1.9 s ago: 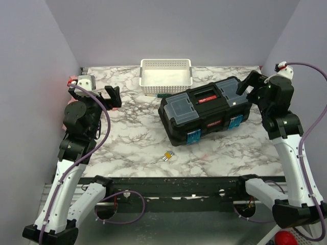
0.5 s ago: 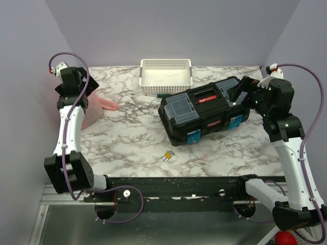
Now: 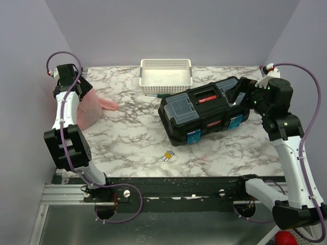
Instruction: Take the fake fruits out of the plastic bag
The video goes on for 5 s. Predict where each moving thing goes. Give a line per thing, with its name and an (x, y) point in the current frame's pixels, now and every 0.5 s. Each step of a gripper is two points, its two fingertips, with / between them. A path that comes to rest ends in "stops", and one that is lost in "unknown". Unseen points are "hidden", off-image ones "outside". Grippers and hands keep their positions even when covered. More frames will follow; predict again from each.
pink plastic bag: (87, 106) (87, 106) (87, 105) (87, 104) (87, 104) (87, 104) (94, 106) (103, 106) (112, 115) (119, 128) (127, 141)
robot's left gripper: (76, 99)/(88, 89) (92, 94)/(104, 84) (109, 107)/(116, 94) (110, 109)/(113, 102) (111, 106)/(113, 102) (114, 103)/(114, 103) (123, 101)/(123, 101) (121, 106)/(121, 106) (112, 104)/(112, 103) (117, 114)/(131, 110) (125, 136)/(139, 135)
robot's right gripper: (227, 91)/(245, 95) (226, 94)/(244, 97) (228, 94)/(246, 98) (228, 95)/(246, 99) (228, 95)/(246, 99) (229, 91)/(247, 95) (221, 96)/(237, 99) (198, 99)/(212, 98) (141, 128)/(155, 118) (138, 139)/(153, 131) (175, 127)/(188, 122)

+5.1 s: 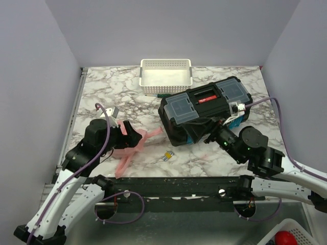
pink plastic bag: (129, 145) (126, 142) (125, 140) (127, 136) (134, 133) (131, 139) (130, 139) (128, 139) (126, 139) (126, 130) (131, 130)
robot's left gripper: (127, 136)/(142, 136) (131, 156)/(141, 154) (122, 162)/(138, 156) (132, 160)/(135, 159) (149, 143)/(149, 143) (144, 139)/(144, 139) (140, 146)/(140, 146) (137, 148)/(137, 148) (136, 147)/(136, 147) (130, 146)/(138, 148) (114, 124)/(131, 126)
robot's right gripper: (182, 123)/(195, 119) (172, 128)/(188, 124) (176, 126)/(192, 122) (176, 127)/(191, 124) (167, 132)/(183, 128) (152, 141)/(167, 134) (140, 143)/(151, 133) (136, 149)/(142, 137) (130, 151)/(135, 140) (133, 138)/(133, 138) (141, 133)/(141, 133)

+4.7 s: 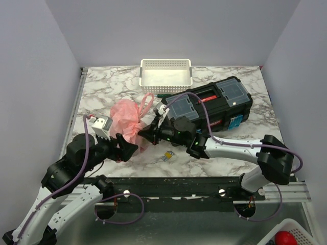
pink plastic bag: (128, 125) (133, 132) (137, 138) (138, 139) (138, 137) (137, 134) stops
robot's left gripper: (124, 141)/(137, 145) (120, 120)/(135, 122) (132, 117)/(143, 120) (136, 120)/(140, 121) (132, 117)/(132, 117) (118, 113)/(119, 113) (121, 112)/(122, 112) (125, 113)/(125, 113) (126, 113)/(126, 113) (120, 113)/(120, 113) (121, 115)/(125, 115)
robot's right gripper: (137, 133)/(137, 133) (143, 134)/(143, 134) (144, 136)/(144, 136) (144, 136)/(144, 136) (146, 134)/(146, 134) (155, 137)/(155, 137) (157, 140)/(159, 139) (140, 132)/(149, 122) (137, 138)/(145, 130) (152, 135)/(153, 134) (152, 137)/(152, 137)

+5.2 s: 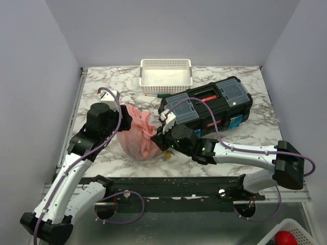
pink plastic bag: (138, 134) (139, 134) (139, 134) (140, 135) (140, 135) (141, 133) (137, 131) (133, 129) (136, 130) (138, 131) (139, 132)
robot's left gripper: (121, 117)/(131, 117) (137, 123)/(143, 124) (140, 132)/(147, 128) (139, 129)/(145, 124) (140, 124)/(146, 119) (142, 122)/(144, 120) (131, 110)/(131, 110) (114, 107)/(114, 107) (122, 112)/(122, 112) (124, 118)/(124, 118) (126, 131)/(140, 127)
robot's right gripper: (151, 137)/(152, 137) (152, 138)/(152, 138) (152, 137)/(153, 137) (151, 139)/(152, 139) (151, 140)/(151, 140) (151, 140)/(151, 140) (151, 141)/(151, 140) (154, 144)/(154, 144) (144, 143)/(154, 134) (128, 132)/(141, 122) (142, 130)/(142, 129)

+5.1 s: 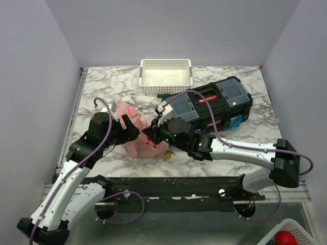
pink plastic bag: (139, 133) (141, 134) (108, 106) (131, 123) (134, 129) (133, 132) (135, 131) (132, 126) (130, 116) (133, 122) (138, 122)
green fake fruit: hidden (156, 143) hidden (144, 114) hidden hidden hidden hidden hidden (134, 111) hidden
robot's left gripper: (126, 134)/(140, 131) (128, 131)/(128, 131) (95, 93)/(95, 93) (123, 142)/(124, 142) (129, 139)/(129, 139) (130, 140)/(130, 140) (123, 135)/(124, 135) (101, 103)/(102, 103) (107, 124)/(107, 124) (140, 151)/(140, 151) (142, 149)/(142, 149)
robot's right gripper: (144, 129)/(144, 129) (149, 125)/(149, 125) (144, 78)/(144, 78) (145, 94)/(157, 89) (163, 118)/(179, 115) (145, 140)/(155, 140) (154, 134)/(154, 134) (159, 93)/(159, 93) (143, 49)/(143, 49) (137, 83)/(152, 79) (161, 70)/(181, 69)

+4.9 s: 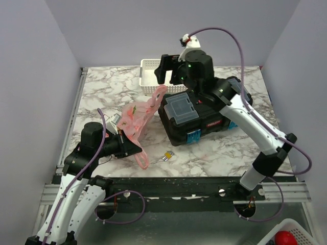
pink plastic bag: (138, 122) (138, 122) (138, 122) (138, 122) (137, 124) (136, 128) (132, 133) (131, 134) (131, 135) (129, 130) (128, 112)
green fake fruit: hidden hidden hidden hidden hidden hidden hidden hidden hidden (137, 115) (120, 112)
robot's left gripper: (142, 149)/(142, 149) (142, 148)/(142, 148) (142, 149)/(142, 149) (141, 150)/(141, 150) (141, 151)/(141, 151) (122, 137)/(134, 140) (127, 127)/(143, 128) (133, 121)/(147, 122) (137, 123)/(147, 123) (133, 115)/(134, 115) (105, 113)/(105, 113)
robot's right gripper: (156, 72)/(176, 70) (155, 112)/(168, 114) (143, 123)/(153, 128) (147, 123)/(153, 126) (143, 125)/(146, 126) (143, 130)/(143, 130) (143, 131)/(143, 131) (143, 132)/(143, 132) (143, 132)/(143, 132) (145, 132)/(145, 132) (141, 87)/(141, 87)

